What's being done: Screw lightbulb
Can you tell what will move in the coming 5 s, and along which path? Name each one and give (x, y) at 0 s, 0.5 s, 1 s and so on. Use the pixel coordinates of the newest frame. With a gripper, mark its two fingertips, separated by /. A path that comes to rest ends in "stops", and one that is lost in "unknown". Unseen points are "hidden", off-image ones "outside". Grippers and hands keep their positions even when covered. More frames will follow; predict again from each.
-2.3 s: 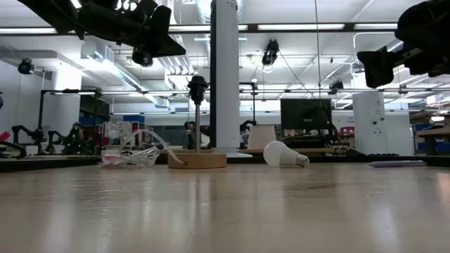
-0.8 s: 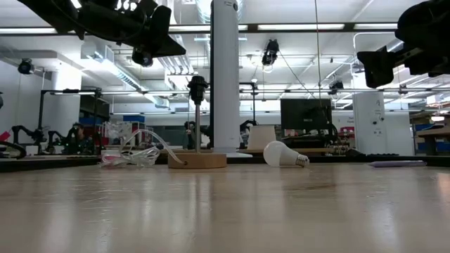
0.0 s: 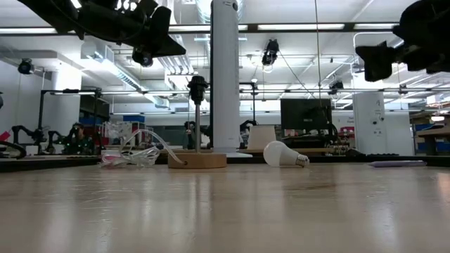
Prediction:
white light bulb: (285, 154) (285, 154) (285, 154) (285, 154) (285, 154) (285, 154) (285, 154) (284, 154) (280, 154) (277, 154) (259, 106)
robot's left gripper: (185, 52)/(185, 52) (185, 51)/(185, 51) (187, 23)/(187, 23) (188, 30)/(188, 30) (177, 68)/(177, 68) (165, 42)/(165, 42) (164, 53)/(164, 53) (166, 58)/(166, 58) (167, 62)/(167, 62) (171, 48)/(171, 48) (170, 23)/(170, 23)
robot's right gripper: (390, 29)/(356, 47) (340, 49)/(332, 62) (300, 44)/(300, 53) (257, 13)/(262, 28) (241, 61)/(247, 65) (265, 83)/(275, 78) (278, 108)/(285, 110) (295, 146)/(300, 144) (292, 165)/(296, 160) (288, 165)/(290, 163) (265, 131)/(268, 131)

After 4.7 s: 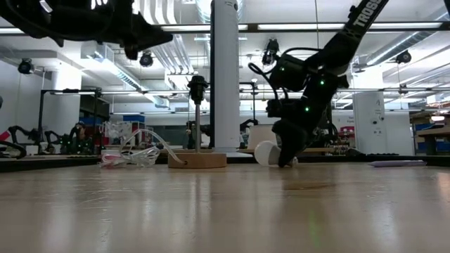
white light bulb: (274, 154) (250, 74) (236, 31) (222, 27) (210, 25) (206, 29) (205, 32) (200, 31) (190, 28) (188, 29) (199, 36)
robot's left gripper: (172, 37)/(172, 37) (170, 18)/(170, 18) (178, 25)/(178, 25) (198, 41)/(199, 37) (204, 45)/(207, 42) (207, 38)/(208, 31) (208, 41)/(209, 34) (205, 40)/(207, 34) (189, 27)/(191, 23) (189, 40)/(191, 36) (202, 46)/(205, 42)
robot's right gripper: (282, 165)/(285, 163) (246, 79)/(249, 81) (229, 42)/(231, 46) (211, 41)/(212, 45) (205, 35)/(206, 38) (199, 45)/(201, 47) (197, 45)/(199, 48) (196, 55)/(198, 57) (207, 56)/(210, 58) (207, 30)/(212, 36) (203, 24)/(209, 32)

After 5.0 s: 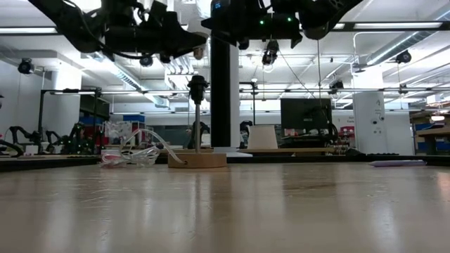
white light bulb: (199, 36) (200, 34) (202, 33) (203, 33) (203, 34) (204, 30) (202, 28) (202, 30) (205, 34) (208, 32) (210, 39)
robot's left gripper: (202, 46)/(205, 42) (207, 41)/(210, 36) (207, 42)/(210, 38) (207, 44)/(210, 39) (208, 42)/(211, 39) (209, 39)/(211, 35) (208, 46)/(211, 42) (203, 43)/(207, 39) (202, 44)/(205, 41) (204, 41)/(206, 38) (196, 43)/(198, 41)
robot's right gripper: (203, 24)/(209, 32) (203, 27)/(209, 34) (204, 28)/(208, 33) (204, 31)/(209, 35) (203, 32)/(209, 38) (203, 29)/(208, 34) (205, 30)/(209, 34) (205, 35)/(209, 38) (205, 41)/(209, 44) (204, 39)/(207, 42) (206, 37)/(208, 39)

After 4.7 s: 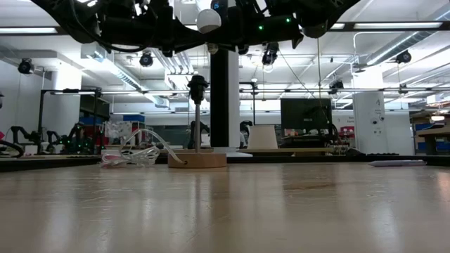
white light bulb: (210, 30) (210, 45) (208, 55) (204, 58) (200, 60) (199, 60) (199, 60) stops
robot's left gripper: (204, 41)/(206, 38) (186, 34)/(188, 32) (185, 34)/(189, 32) (187, 31)/(191, 29) (194, 39)/(198, 38) (195, 41)/(199, 40) (195, 41)/(199, 40) (195, 43)/(199, 43) (195, 44)/(199, 44) stops
robot's right gripper: (204, 39)/(207, 42) (210, 43)/(213, 46) (198, 61)/(200, 64) (195, 61)/(197, 65) (193, 64)/(196, 67) (192, 67)/(196, 71) (193, 69)/(197, 73) (196, 69)/(200, 72) (199, 68)/(204, 70) (203, 71)/(207, 73) (213, 58)/(218, 60)

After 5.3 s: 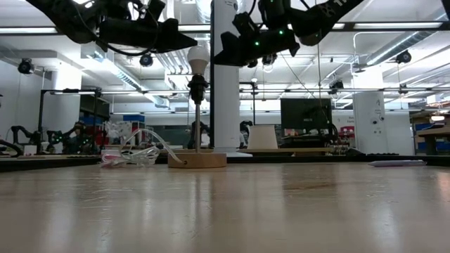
robot's left gripper: (193, 46)/(197, 46) (193, 46)/(197, 46) (192, 48)/(196, 48) (190, 46)/(194, 46) (190, 46)/(194, 45) (191, 45)/(195, 45) (191, 46)/(195, 45) (190, 46)/(194, 46) (190, 46)/(194, 46) (189, 47)/(193, 46) (187, 38)/(190, 37)
robot's right gripper: (212, 60)/(214, 61) (209, 59)/(210, 59) (208, 55)/(209, 55) (210, 56)/(210, 56) (212, 55)/(212, 55) (211, 53)/(211, 53) (208, 51)/(208, 51) (212, 50)/(212, 50) (211, 56)/(211, 56) (206, 51)/(206, 51) (218, 56)/(218, 56)

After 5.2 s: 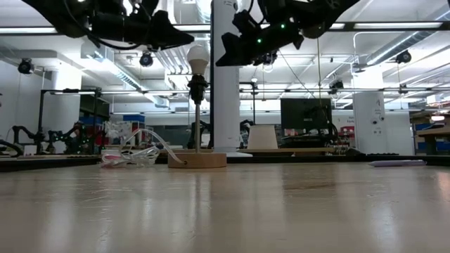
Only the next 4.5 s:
robot's left gripper: (190, 42)/(193, 41) (196, 42)/(197, 41) (198, 45)/(198, 45) (197, 46)/(197, 46) (197, 46)/(197, 46) (197, 47)/(197, 47) (196, 46)/(196, 46) (195, 46)/(195, 46) (193, 45)/(193, 45) (186, 48)/(186, 48)
robot's right gripper: (217, 62)/(217, 62) (214, 60)/(214, 60) (211, 57)/(211, 57) (206, 53)/(206, 53) (212, 61)/(212, 61) (206, 57)/(206, 57) (214, 60)/(214, 60) (207, 56)/(207, 56) (205, 55)/(205, 55) (211, 58)/(211, 58)

